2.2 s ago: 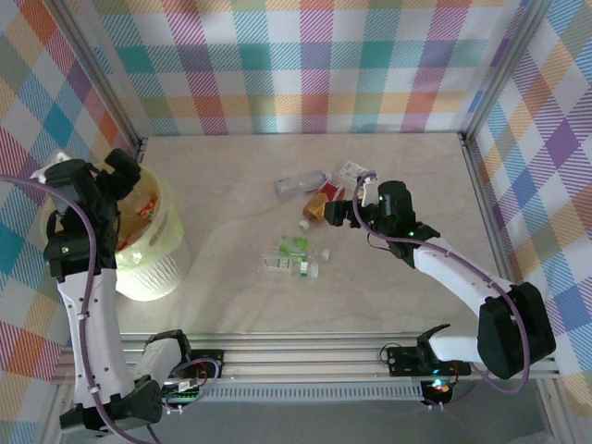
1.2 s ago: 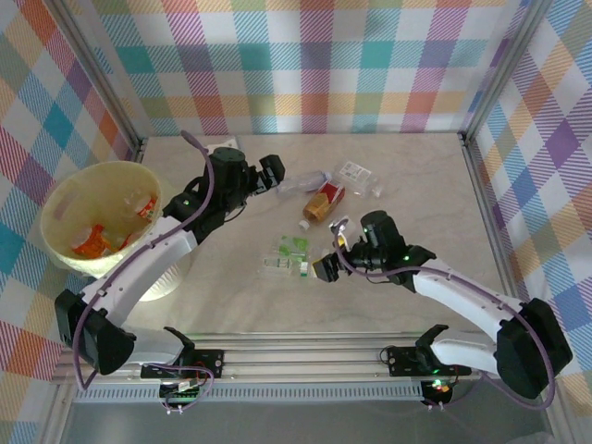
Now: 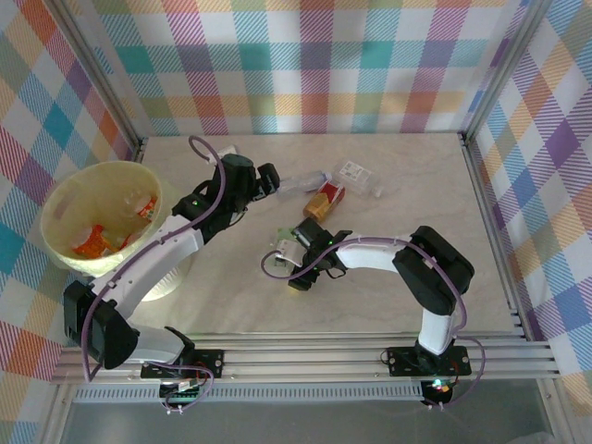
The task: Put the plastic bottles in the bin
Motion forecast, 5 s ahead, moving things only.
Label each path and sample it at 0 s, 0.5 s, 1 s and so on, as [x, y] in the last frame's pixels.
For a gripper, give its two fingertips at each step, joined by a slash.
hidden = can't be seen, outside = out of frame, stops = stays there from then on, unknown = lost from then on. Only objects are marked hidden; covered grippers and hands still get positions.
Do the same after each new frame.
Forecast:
clear bottle with green and white label: [287, 265] [292, 260] [301, 244] [321, 210] [323, 201] [319, 200] [311, 200] [282, 190] [216, 164] [143, 161] [105, 173]
robot's left gripper: [236, 186]/[269, 173] [238, 185]/[270, 172] [241, 183]/[273, 171] [277, 188]/[306, 178] [303, 187]/[333, 180] [302, 188]/[327, 181] [297, 191]/[317, 186] [268, 161]/[290, 158] [196, 134]/[221, 126] [109, 135]/[136, 121] [59, 158]/[84, 141]
robot's right gripper: [293, 281]/[300, 262] [299, 271]/[305, 260] [309, 258]/[316, 248] [322, 229]/[333, 223] [317, 219]/[327, 213] [317, 221]/[327, 216] [311, 223]/[330, 211] [316, 218]/[341, 199] [318, 216]/[345, 199] stops

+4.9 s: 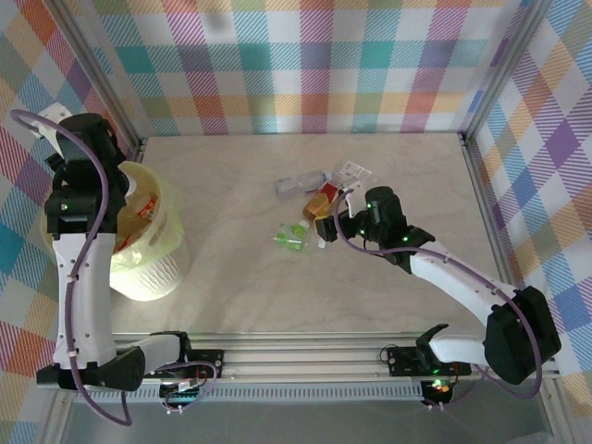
clear bottle with green and white label: [104, 169] [111, 189] [119, 198] [128, 208] stops
clear bottle with white label: [357, 178] [357, 178] [357, 178] [357, 178] [357, 178] [357, 178] [357, 178] [357, 178] [355, 177] [359, 178] [372, 186]
robot's left gripper: [63, 153]/[88, 136] [73, 183]/[92, 165] [82, 183]/[109, 151] [111, 168]/[140, 139] [182, 148]/[216, 131] [236, 167]/[268, 155] [223, 174]/[255, 159] [209, 184]/[242, 167] [207, 184]/[240, 167] [218, 187]/[250, 171] [259, 197]/[291, 186]
robot's right gripper: [318, 219]/[345, 204] [320, 218]/[348, 203] [328, 212]/[359, 202] [335, 204]/[366, 201] [349, 203]/[379, 207] [365, 192]/[393, 201] [360, 184]/[385, 175] [360, 191]/[378, 173] [359, 193]/[376, 176] [362, 194]/[378, 181] [370, 202]/[392, 197]

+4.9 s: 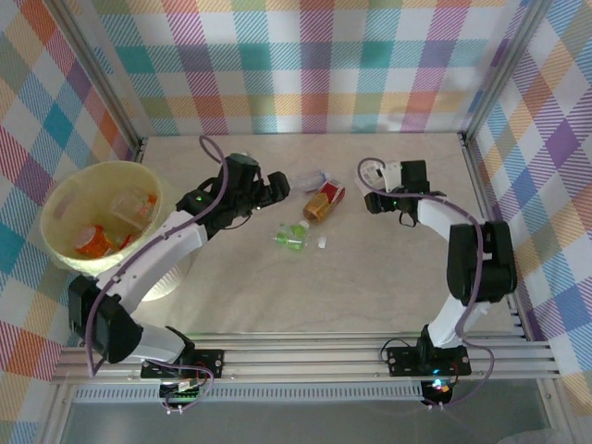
clear bottle with white label: [372, 184] [375, 195] [344, 203] [334, 207] [326, 210] [318, 213] [266, 202] [203, 187] [134, 174] [120, 192] [130, 195]
robot's left gripper: [250, 196]/[281, 184] [297, 199]/[327, 193] [325, 203]/[354, 196] [326, 198]/[347, 192] [328, 196]/[343, 191] [307, 196]/[323, 190] [276, 182]/[293, 176] [214, 149]/[236, 145] [110, 145]/[136, 136] [93, 174]/[115, 163] [119, 185]/[145, 167]
robot's right gripper: [370, 199]/[391, 192] [366, 210]/[388, 208] [342, 222]/[360, 216] [333, 222]/[348, 214] [330, 225]/[349, 215] [338, 218]/[360, 204] [350, 204]/[379, 195] [348, 204]/[377, 197] [346, 200]/[375, 195] stops

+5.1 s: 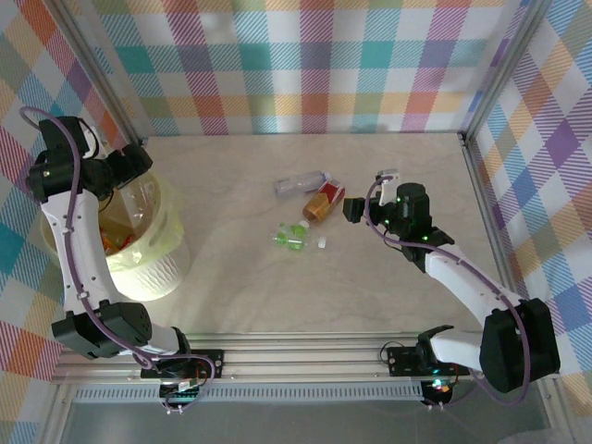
clear bottle with white label: [132, 196] [132, 201] [135, 211] stops
bottle with bright green label: [295, 238] [295, 238] [295, 238] [295, 238] [295, 238] [295, 238] [295, 238] [295, 238] [295, 238] [283, 246] [279, 241]
robot's left gripper: [116, 181]/[143, 162] [109, 182]/[128, 166] [131, 202]/[143, 191] [130, 189]/[144, 175] [198, 163]/[217, 153] [251, 172]/[286, 167] [264, 208]/[295, 194] [279, 244]/[298, 219] [281, 249]/[294, 228] [271, 249]/[280, 235] [269, 239]/[280, 229]
robot's right gripper: [346, 199]/[375, 194] [346, 199]/[375, 195] [346, 199]/[375, 195] [346, 201]/[375, 197] [347, 201]/[375, 197] [350, 201]/[380, 196] [354, 201]/[384, 197] [355, 202]/[385, 198] [356, 204]/[387, 200] [356, 204]/[386, 200] [350, 209]/[379, 203]

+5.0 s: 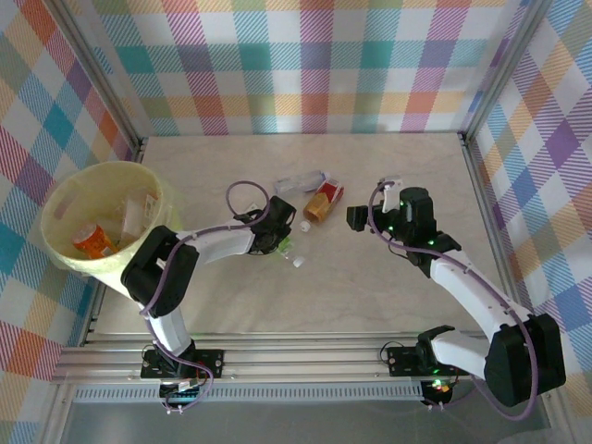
bottle with bright green label: [279, 241] [275, 222] [214, 171] [173, 146] hidden hidden [108, 191] [108, 193] stops
robot's left gripper: [269, 239]/[280, 229] [263, 212]/[276, 204] [220, 168]/[237, 162] [119, 147]/[141, 137] [48, 183]/[65, 169] [53, 200]/[57, 178] [61, 212]/[53, 168] [98, 167]/[102, 126] [189, 137]/[210, 109] [233, 163]/[254, 141] [235, 172]/[257, 150]
robot's right gripper: [350, 208]/[379, 203] [330, 218]/[353, 207] [328, 211]/[351, 202] [325, 211]/[348, 202] [323, 200]/[346, 190] [321, 199]/[344, 188] [321, 200]/[344, 189] [333, 188]/[360, 190] [334, 200]/[361, 208] [315, 206]/[342, 215] [307, 205]/[335, 216]

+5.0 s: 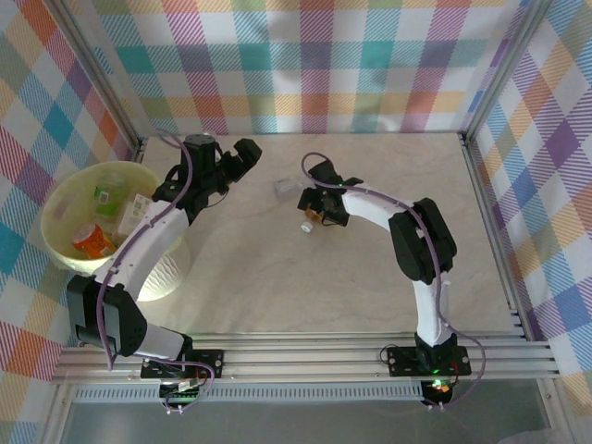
amber bottle with red label: [322, 203] [333, 203] [339, 199] [330, 190] [321, 195] [310, 196] [295, 195] [253, 187] [187, 179] hidden [88, 190]
robot's left gripper: [235, 172]/[257, 151] [244, 183]/[266, 162] [269, 182]/[292, 167] [307, 182]/[328, 173] [309, 181]/[328, 177] [310, 178]/[323, 176] [285, 174]/[303, 170] [232, 163]/[256, 160] [150, 153]/[183, 148] [75, 159]/[110, 147] [64, 185]/[100, 172]
robot's right gripper: [307, 205]/[335, 216] [321, 217]/[341, 222] [328, 210]/[348, 211] [317, 213]/[334, 205] [306, 222]/[319, 213] [301, 220]/[319, 208] [322, 213]/[348, 198] [323, 206]/[352, 190] stops

